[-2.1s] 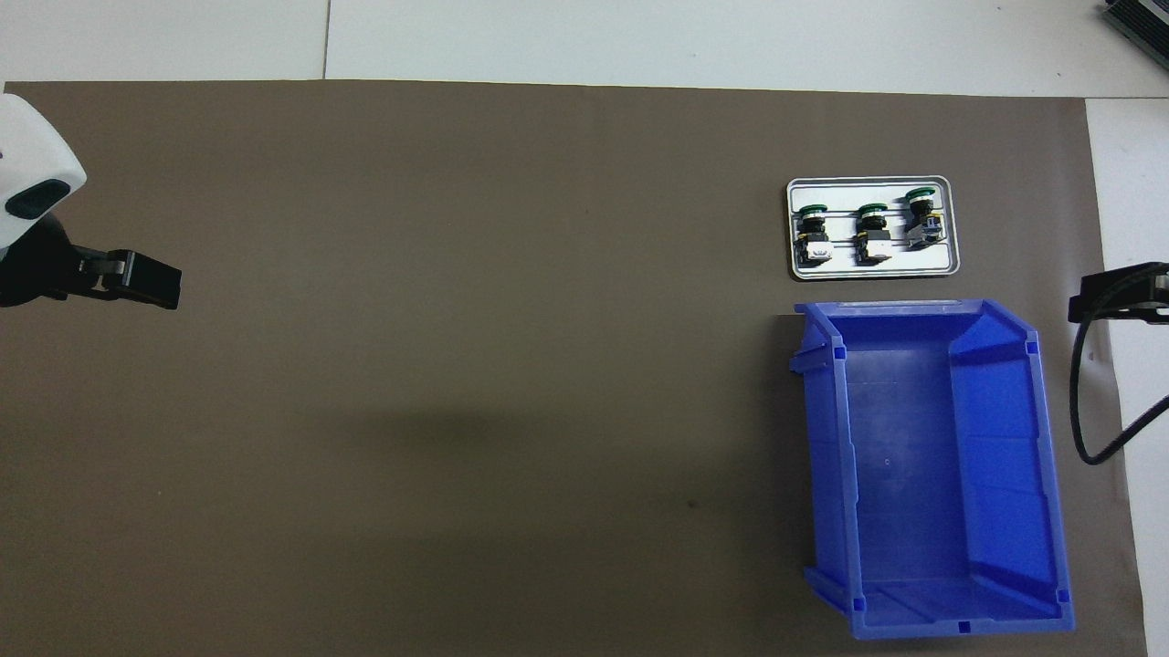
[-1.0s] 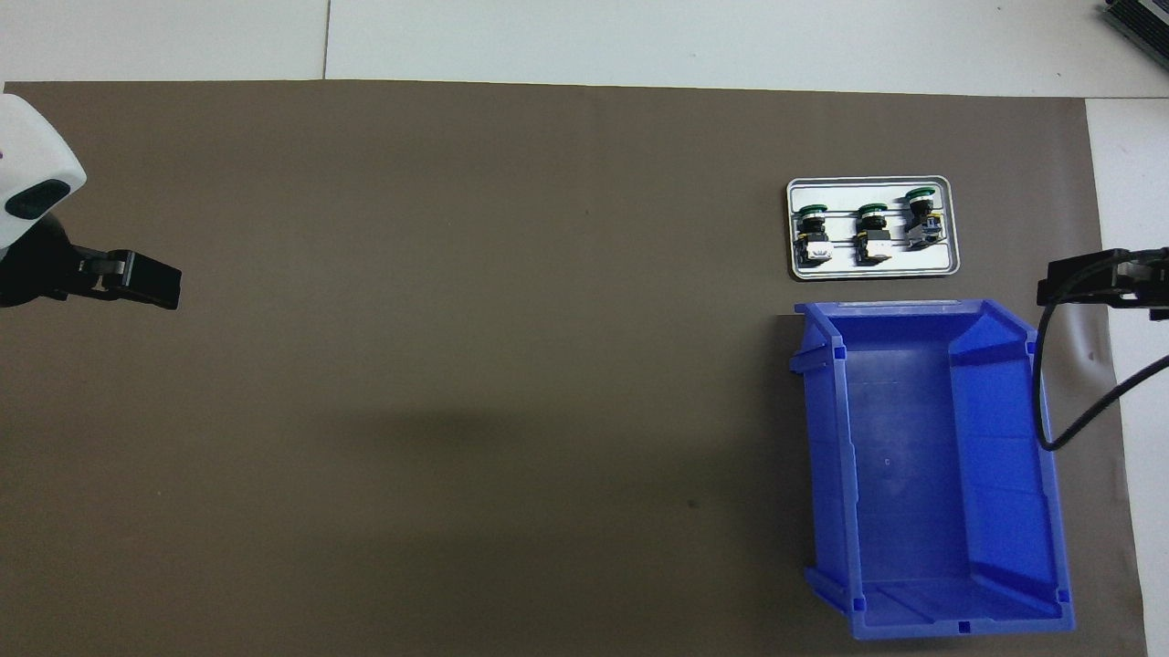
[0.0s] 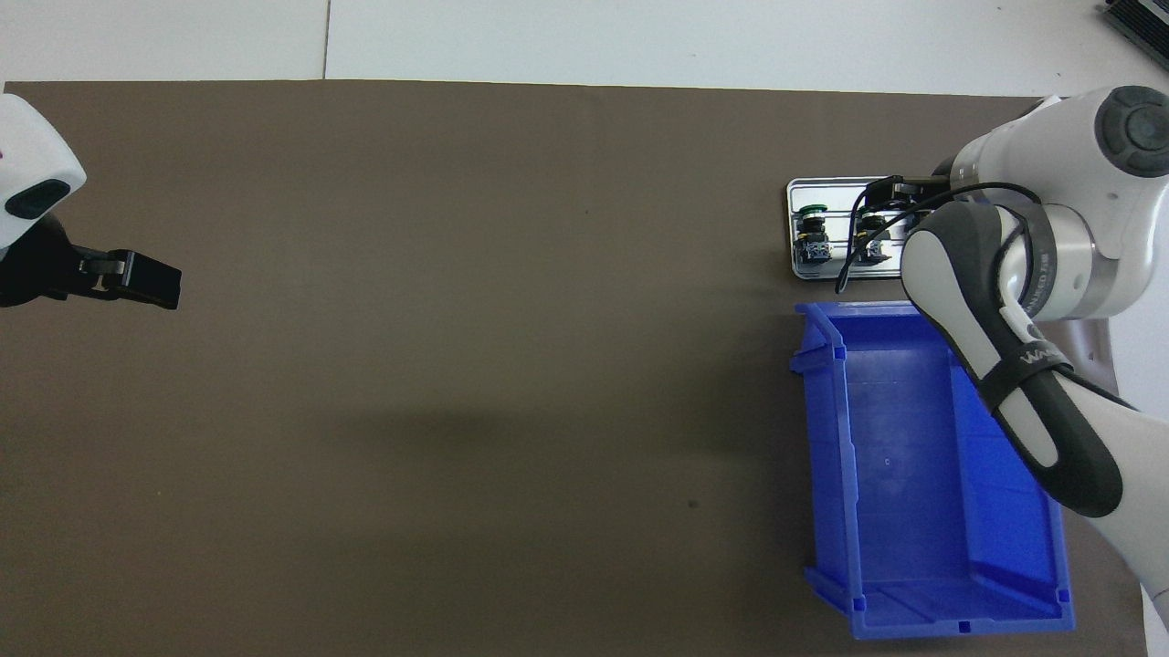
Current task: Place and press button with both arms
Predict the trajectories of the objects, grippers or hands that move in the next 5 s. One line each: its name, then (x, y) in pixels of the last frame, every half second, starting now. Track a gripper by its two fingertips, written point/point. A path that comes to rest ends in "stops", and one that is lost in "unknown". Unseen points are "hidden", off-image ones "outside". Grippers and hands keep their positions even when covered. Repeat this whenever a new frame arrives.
green-capped push button: (873, 234) (873, 234) (873, 233) (876, 230) (877, 185) (810, 178) (689, 206) hidden hidden hidden hidden
robot's right gripper: (944, 209)/(876, 204) (913, 232)/(850, 229) (904, 238)/(849, 236) (887, 238)/(861, 236) (904, 187)/(875, 179) (820, 186)/(799, 164) (665, 238)/(657, 207) (544, 317)/(543, 288) (522, 341)/(522, 314) (518, 359)/(517, 314) (545, 329)/(527, 265)

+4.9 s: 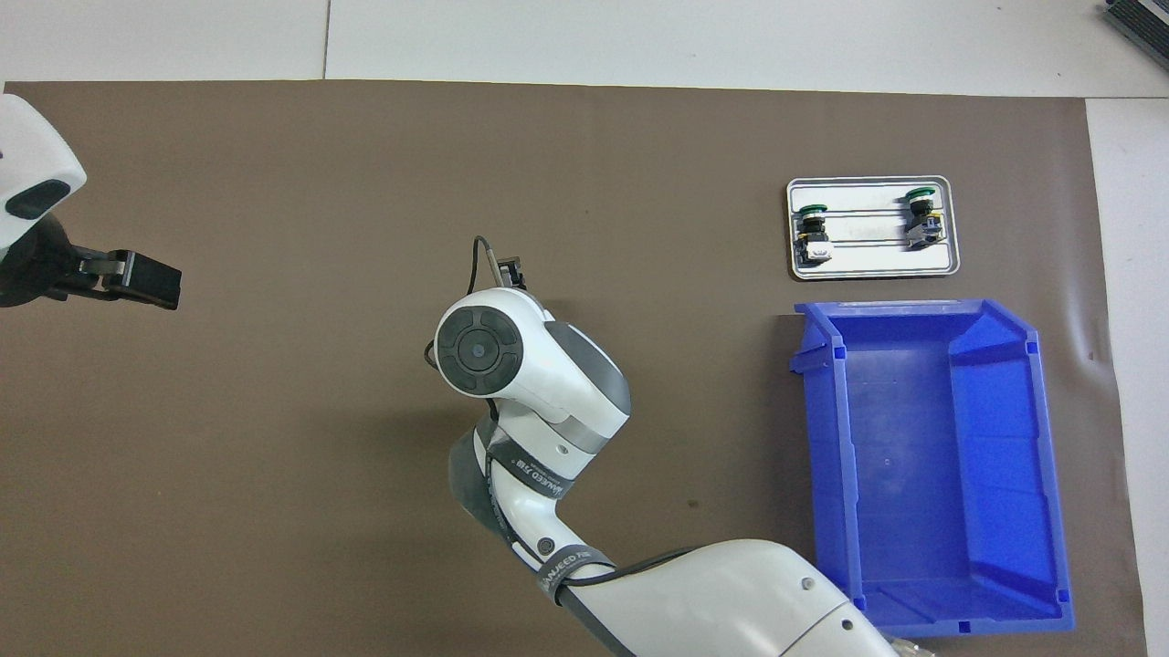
robot's left gripper: (166, 295)/(61, 288) (166, 299)/(61, 291) (184, 266)/(80, 249) (299, 270)/(215, 226) (432, 297)/(379, 233) (501, 322)/(471, 255) (559, 355)/(539, 291) (557, 367)/(544, 305) (550, 374)/(540, 314) (552, 377)/(542, 321) (552, 361)/(548, 334)
robot's right gripper: (532, 345)/(519, 281) (648, 247)/(614, 181) (820, 207)/(759, 159) (1011, 215)/(925, 184) (1118, 277)/(1018, 252) (1163, 295)/(1062, 272) (1112, 290)/(1011, 276) (1137, 319)/(1029, 306) stops

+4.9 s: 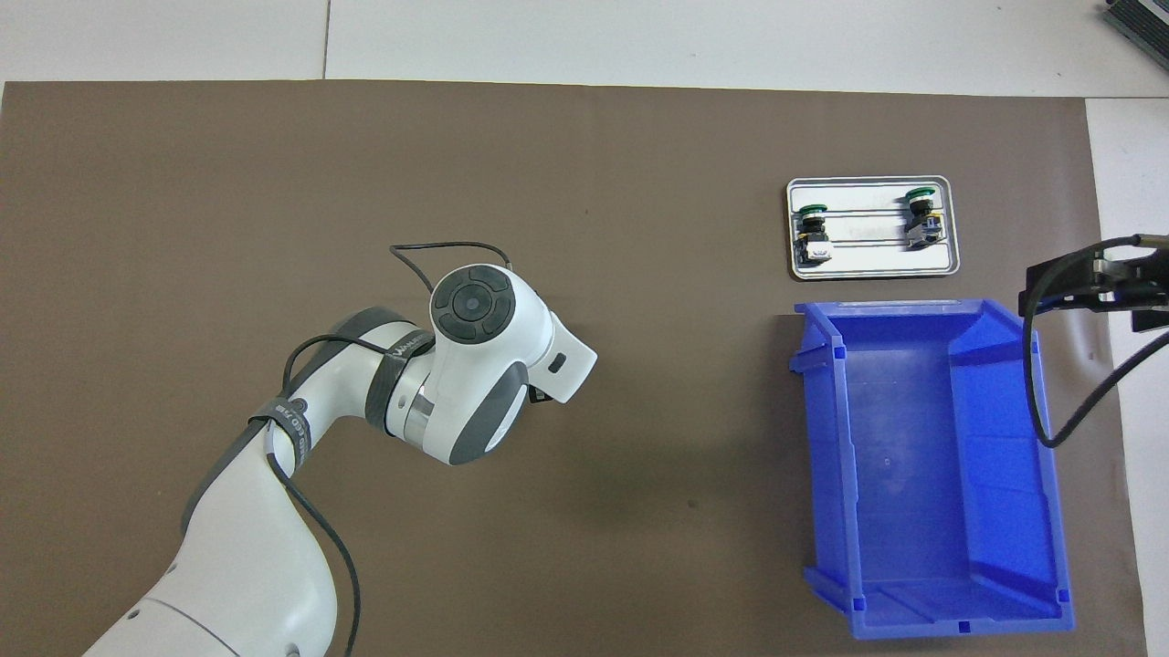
green-capped push button: hidden hidden (484, 316) (450, 293) (439, 306) (432, 324) (433, 362) (432, 373) (431, 385) stops
robot's left gripper: (550, 366)/(545, 339) (539, 337)/(533, 310) (502, 326)/(493, 301) (463, 299)/(453, 275) (424, 298)/(417, 274) (434, 319)/(427, 295) (442, 366)/(437, 340) (440, 373)/(436, 347) (440, 391)/(436, 364) (435, 402)/(433, 373) (413, 406)/(411, 358)

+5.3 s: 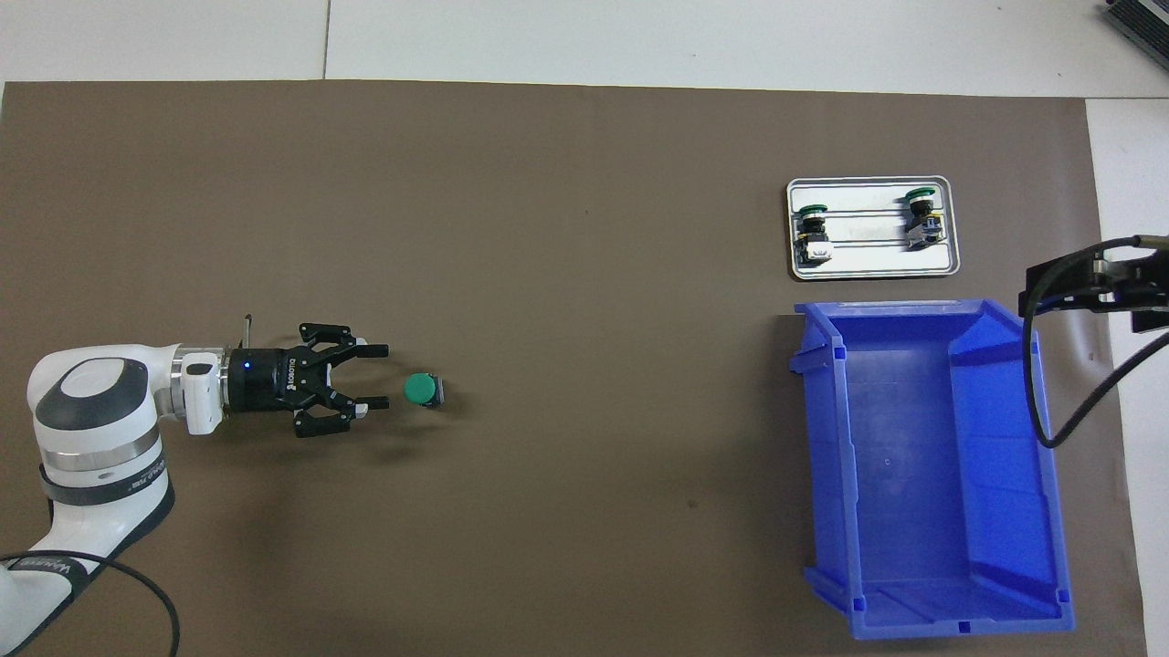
robot's left gripper: (386, 397)/(384, 350) (356, 385)/(356, 339) (321, 359)/(316, 318) (322, 350)/(303, 312) (358, 348)/(313, 317) (392, 357)/(350, 348) (401, 370)/(400, 370) (416, 380)/(415, 379) stops

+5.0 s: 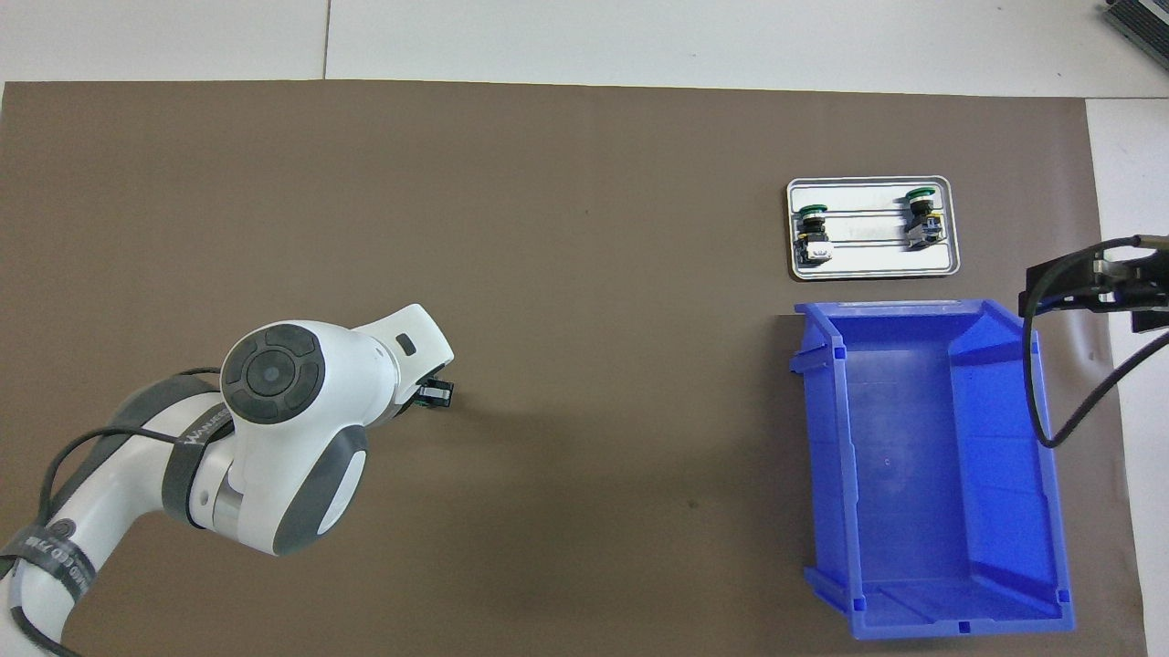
robot's left gripper: (418, 383)/(417, 383) (367, 338)/(340, 335) (210, 300)/(113, 291) (111, 285)/(4, 276) (94, 285)/outside (89, 279)/outside (76, 284)/outside stops
robot's right gripper: (1135, 320)/(1028, 306) (1135, 320)/(1028, 306) (1135, 320)/(1028, 306) (1135, 320)/(1028, 306) (1135, 320)/(1028, 306) (1135, 320)/(1028, 306) (1134, 320)/(1028, 306) (982, 274)/(880, 264) (624, 304)/(538, 292) (489, 374)/(414, 376) (464, 370)/(393, 375)

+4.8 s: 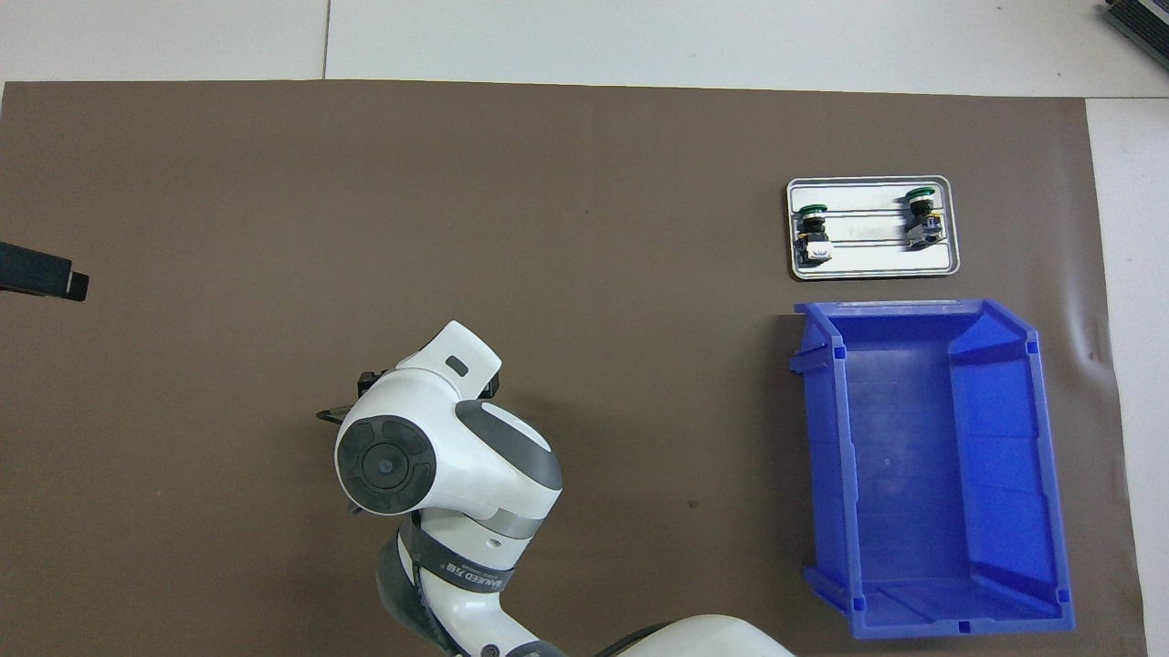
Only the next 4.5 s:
green-capped push button: hidden hidden hidden hidden hidden hidden hidden (933, 310) (939, 357) (915, 378)
robot's right gripper: (474, 369)/(404, 373) (449, 373)/(379, 381) (451, 370)/(384, 379) (439, 370)/(399, 376) (439, 362)/(410, 365) (453, 298)/(419, 296) (622, 220)/(585, 215) (880, 246)/(845, 250) (965, 335)/(937, 343) (932, 363)/(907, 371)

